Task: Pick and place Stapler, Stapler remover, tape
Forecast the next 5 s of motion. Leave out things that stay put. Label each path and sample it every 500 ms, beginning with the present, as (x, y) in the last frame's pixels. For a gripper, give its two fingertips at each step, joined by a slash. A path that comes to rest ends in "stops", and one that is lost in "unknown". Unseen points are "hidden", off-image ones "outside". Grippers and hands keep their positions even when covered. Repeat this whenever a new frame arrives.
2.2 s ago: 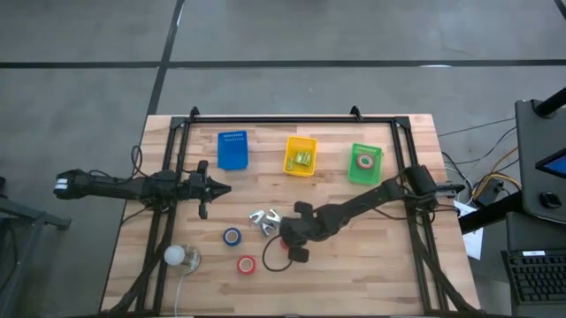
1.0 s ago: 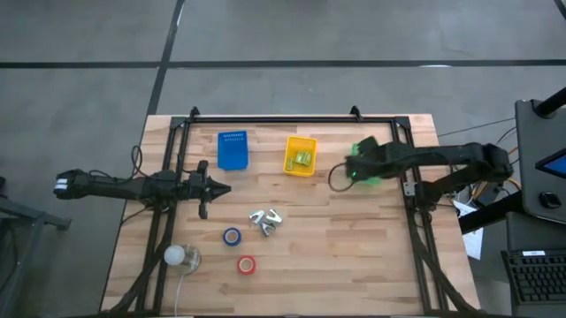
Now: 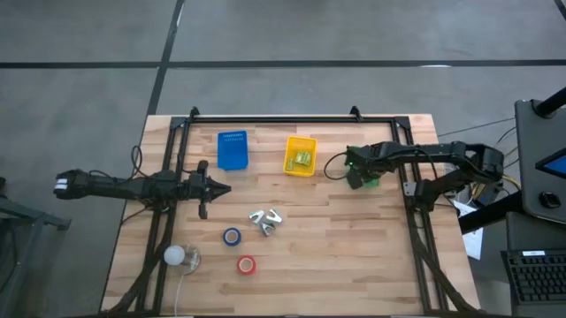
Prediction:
robot's left gripper: (231, 189)/(231, 191) (231, 189)/(231, 191) (231, 189)/(231, 191) (231, 189)/(231, 191) (231, 186)/(231, 188) (229, 178)/(229, 179) (235, 199)/(234, 203) (251, 242)/(247, 258) (254, 263)/(254, 279) (252, 268)/(253, 282) (248, 268)/(250, 282)
robot's right gripper: (367, 175)/(369, 174) (367, 175)/(370, 173) (359, 168)/(367, 164) (336, 185)/(341, 179) (327, 210)/(327, 209) (321, 217)/(321, 216) stops

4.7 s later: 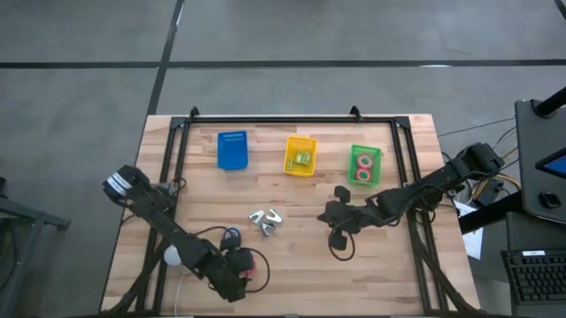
red tape roll: (247, 265) (247, 266) (252, 258) (274, 245) (285, 243) (292, 244) (298, 241) (304, 238) (310, 235) (310, 236) (311, 229)
robot's left gripper: (250, 266)/(251, 281) (249, 268)/(251, 282) (256, 264)/(256, 267) (279, 247)/(280, 251) (290, 246)/(291, 251) (293, 248)/(294, 252) (304, 252)/(304, 256) (310, 243)/(310, 247) (312, 238)/(312, 243) (309, 234)/(311, 245) (299, 237)/(303, 252)
robot's right gripper: (318, 218)/(318, 218) (318, 218)/(318, 218) (316, 218)/(316, 218) (310, 239)/(310, 238) (307, 239)/(303, 226) (309, 243)/(300, 226) (315, 248)/(299, 230) (317, 249)/(301, 232) (316, 248)/(301, 232) (315, 247)/(301, 232) (314, 240)/(303, 225)

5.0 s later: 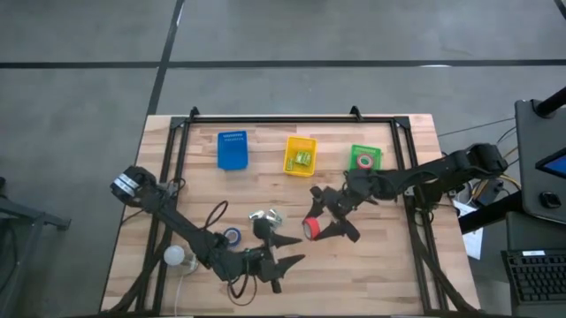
red tape roll: (311, 229) (338, 186) (360, 153) (366, 157) (367, 158) (368, 157) (368, 157) hidden hidden hidden hidden
blue tape roll: (232, 237) (232, 237) (232, 237) (232, 237) (232, 237) (232, 237) (232, 237) hidden hidden hidden (256, 228)
robot's left gripper: (299, 237)/(303, 252) (296, 232)/(300, 247) (296, 232)/(299, 247) (296, 232)/(299, 247) (296, 232)/(299, 247) (295, 232)/(299, 247) (269, 231)/(273, 244) (238, 234)/(243, 245) (233, 234)/(238, 245) (237, 238)/(238, 240) (258, 229)/(260, 234)
robot's right gripper: (314, 240)/(303, 225) (327, 193)/(333, 182) (350, 157)/(363, 150) (359, 162)/(371, 155) (360, 164)/(373, 156) (361, 156)/(377, 146) (354, 155)/(369, 145) (346, 163)/(358, 150) (344, 167)/(356, 154) (340, 169)/(350, 155) (326, 197)/(329, 177)

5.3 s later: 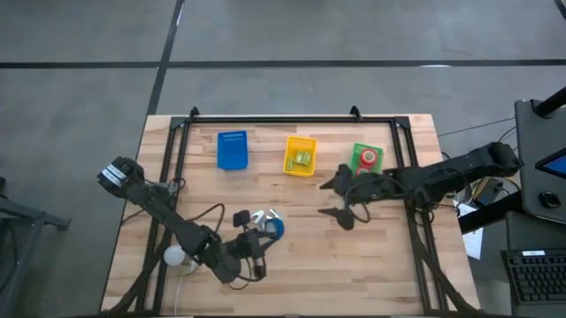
blue tape roll: (274, 229) (290, 241) (290, 241) (291, 240) (291, 239) (292, 236) (294, 236) (296, 235) (313, 207) (347, 159) hidden
robot's left gripper: (277, 232)/(278, 235) (291, 246)/(291, 250) (290, 246)/(290, 251) (291, 244)/(291, 249) (291, 243)/(291, 249) (292, 241)/(292, 247) (292, 242)/(292, 248) (289, 233)/(291, 250) stops
robot's right gripper: (319, 210)/(321, 189) (299, 220)/(297, 198) (298, 233)/(294, 212) (294, 236)/(289, 217) (294, 233)/(290, 217) (293, 229)/(291, 222) (292, 227)/(291, 225) (294, 227)/(293, 225) (312, 202)/(312, 200) (356, 153)/(358, 152) (370, 160)/(371, 159)

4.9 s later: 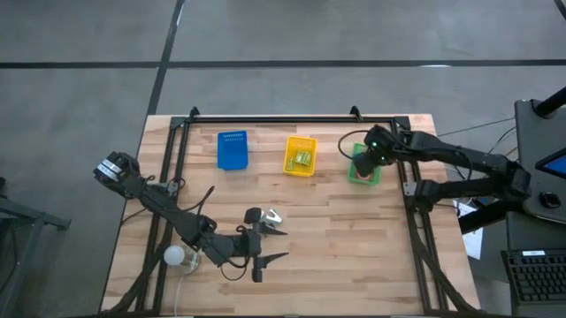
robot's left gripper: (286, 232)/(287, 251) (286, 232)/(287, 251) (286, 232)/(287, 251) (285, 232)/(286, 250) (277, 219)/(281, 235) (264, 221)/(266, 236) (262, 227)/(261, 241) (267, 229)/(265, 242) (267, 229)/(265, 239) (267, 231)/(265, 238) (266, 233)/(266, 235)
robot's right gripper: (367, 158)/(368, 158) (370, 167)/(371, 166) (369, 171)/(370, 170) (368, 166)/(375, 161) (359, 166)/(368, 159) (344, 174)/(349, 164) (335, 185)/(338, 176) (334, 187)/(336, 178) stops

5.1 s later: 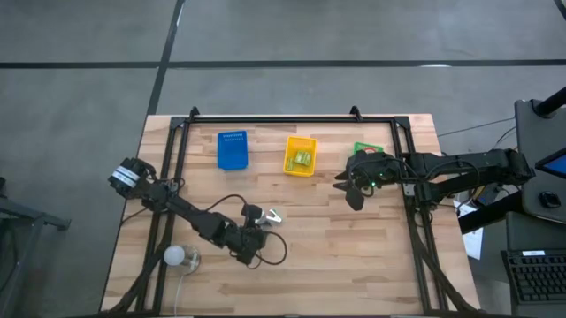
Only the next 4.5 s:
gray staple remover: (264, 225) (267, 214) (251, 186) hidden hidden hidden hidden hidden (238, 152) (238, 152)
robot's left gripper: (266, 233)/(266, 234) (272, 220)/(272, 221) (259, 191)/(259, 191) (241, 159)/(241, 160) (237, 141)/(238, 141) (235, 142)/(236, 142) (233, 140)/(236, 142) (246, 161)/(254, 169) (251, 192)/(257, 202) (250, 204)/(256, 213)
robot's right gripper: (334, 185)/(335, 179) (334, 186)/(335, 181) (333, 189)/(334, 186) (328, 193)/(328, 192) stops

